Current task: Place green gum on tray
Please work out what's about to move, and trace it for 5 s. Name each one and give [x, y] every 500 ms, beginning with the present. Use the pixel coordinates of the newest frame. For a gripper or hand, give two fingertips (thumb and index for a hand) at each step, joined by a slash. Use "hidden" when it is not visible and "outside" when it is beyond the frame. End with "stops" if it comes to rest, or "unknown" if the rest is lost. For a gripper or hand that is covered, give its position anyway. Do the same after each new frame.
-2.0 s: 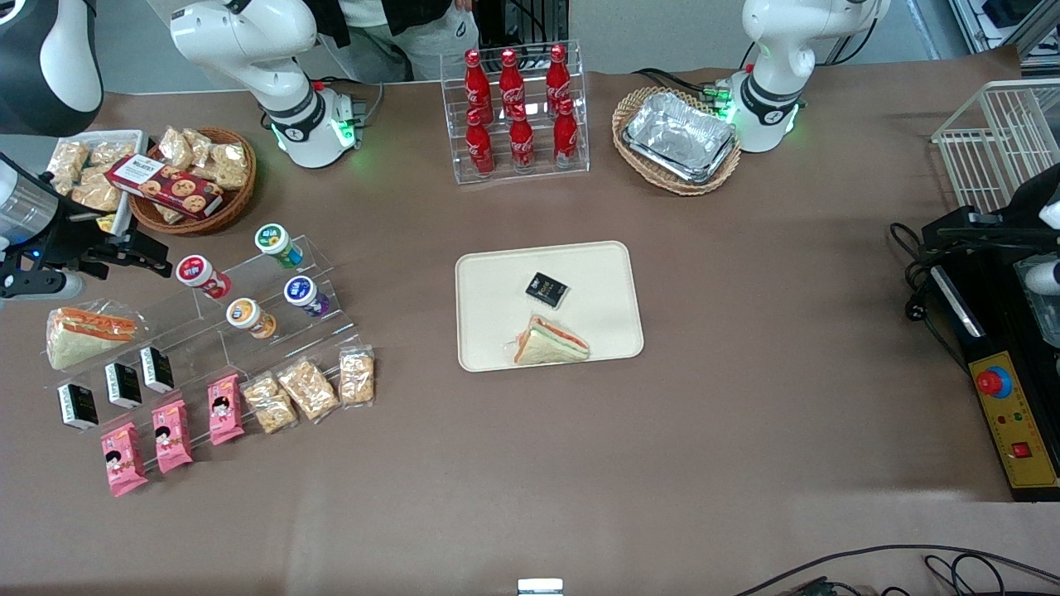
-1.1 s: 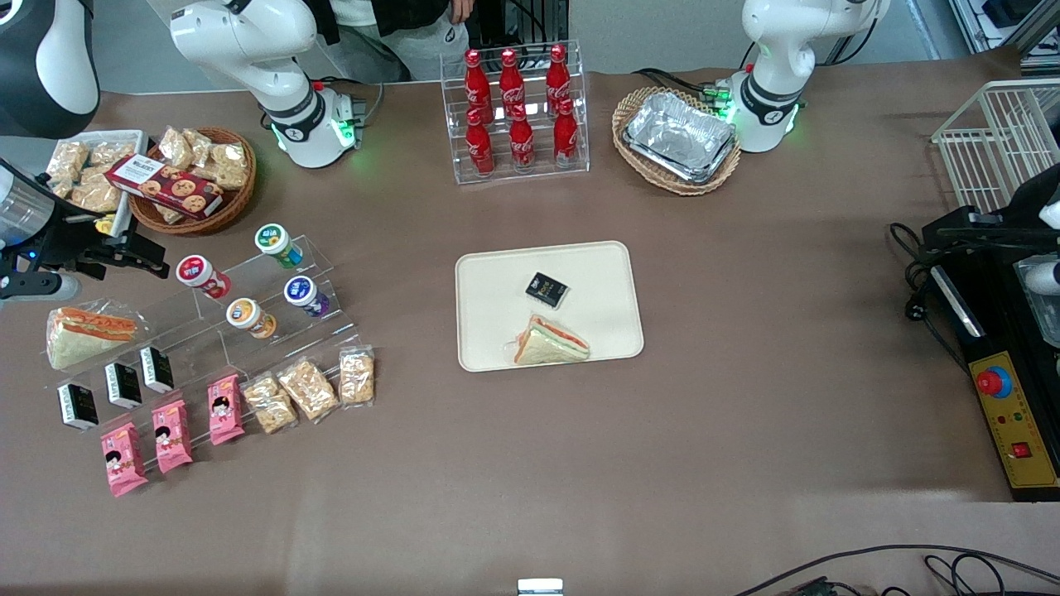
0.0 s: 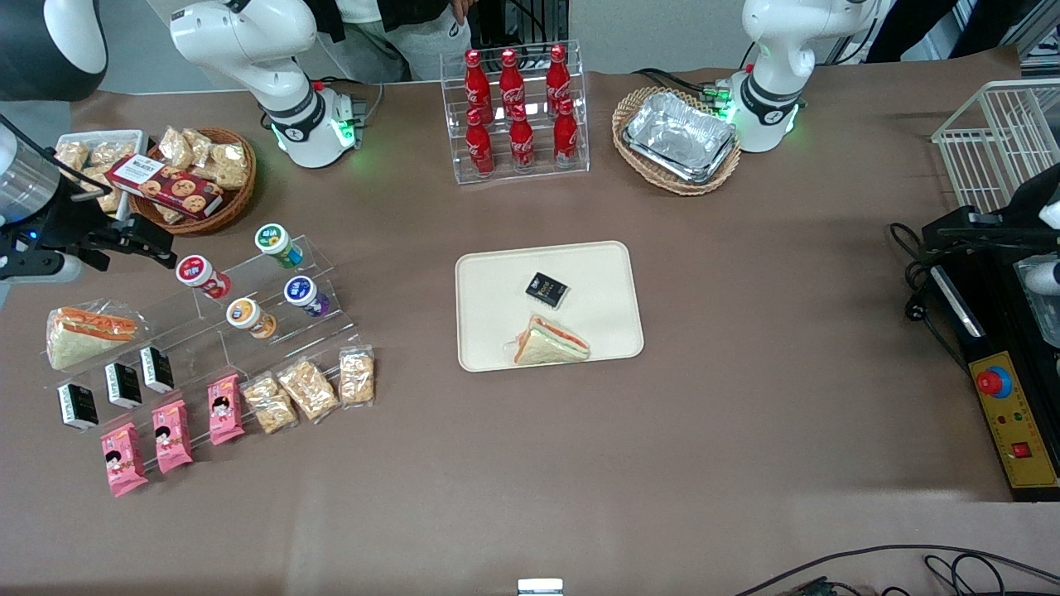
green gum bottle: [278, 245] [278, 245] [278, 245] [278, 245] [278, 245] [278, 245] [278, 245] [278, 245] [279, 245] [275, 244] [254, 233]
human hand on the left: outside outside outside outside outside [344, 35]/[343, 43] [352, 32]/[351, 41] [362, 29]/[362, 39] stops
gripper: [112, 266]/[173, 264] [116, 250]/[178, 247] [144, 223]/[202, 221] [188, 200]/[241, 199] [206, 217]/[256, 218] [229, 234]/[275, 236] [241, 241]/[286, 243] [252, 243]/[295, 245] [259, 244]/[296, 246] [266, 246]/[293, 247] [253, 236]/[281, 237]

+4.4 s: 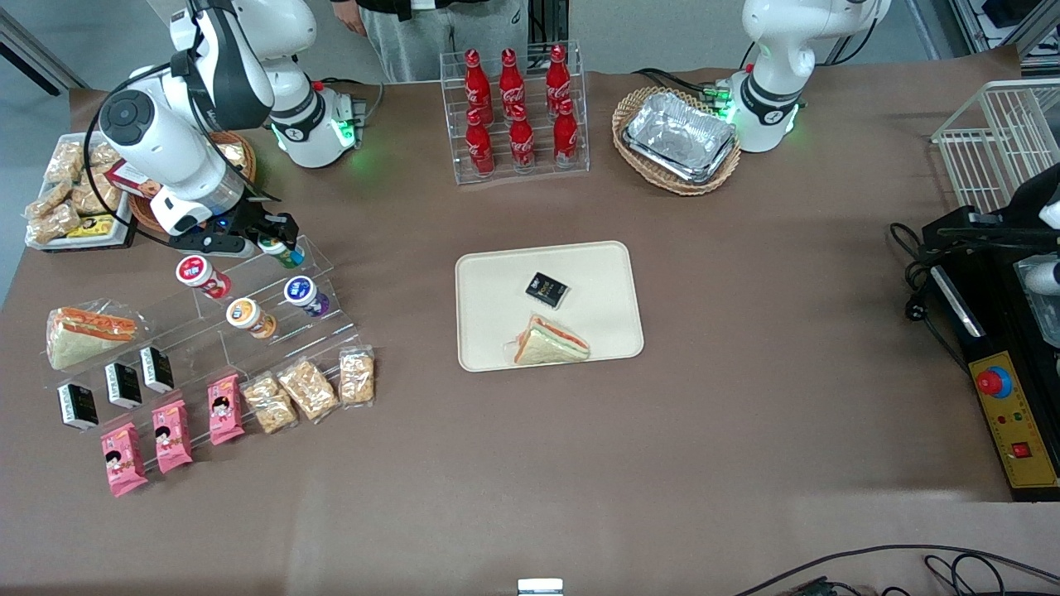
green gum bottle: [280, 247] [259, 236] [238, 224] [236, 217] [327, 228] [398, 239] [430, 251] [462, 264] [483, 273] stops
gripper: [266, 246]/[293, 247] [260, 241]/[288, 242] [218, 217]/[249, 217] [208, 213]/[244, 214] [293, 215]/[327, 219] [409, 231]/[440, 237] [451, 250]/[479, 255] [461, 269]/[488, 273] [473, 271]/[498, 274] stops

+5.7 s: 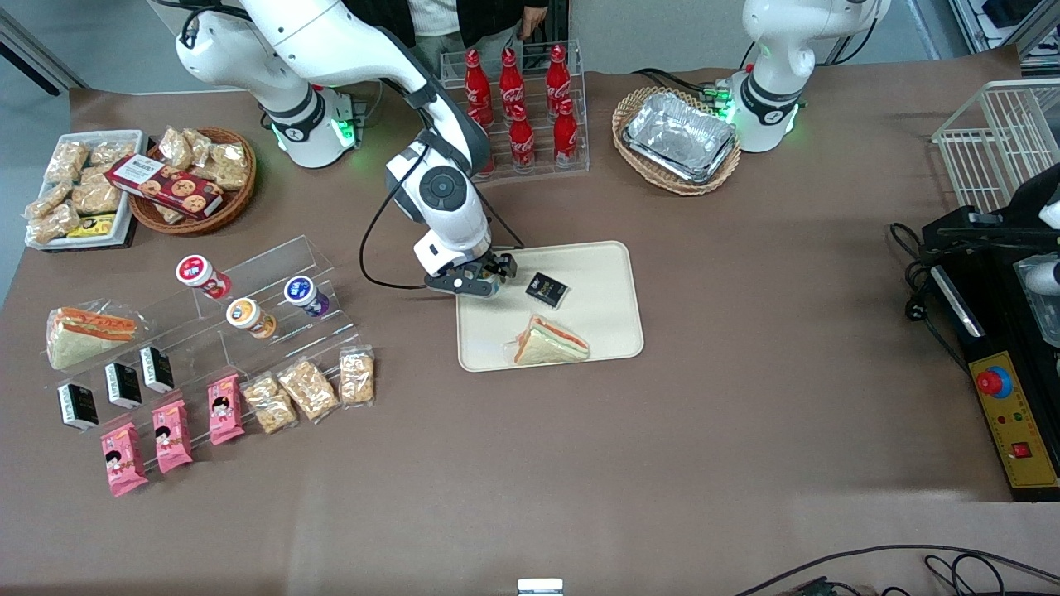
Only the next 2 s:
gripper: [465, 273]/[505, 279] [464, 272]/[505, 278] [394, 277]/[441, 282] [260, 315]/[311, 317] [142, 308]/[196, 308]

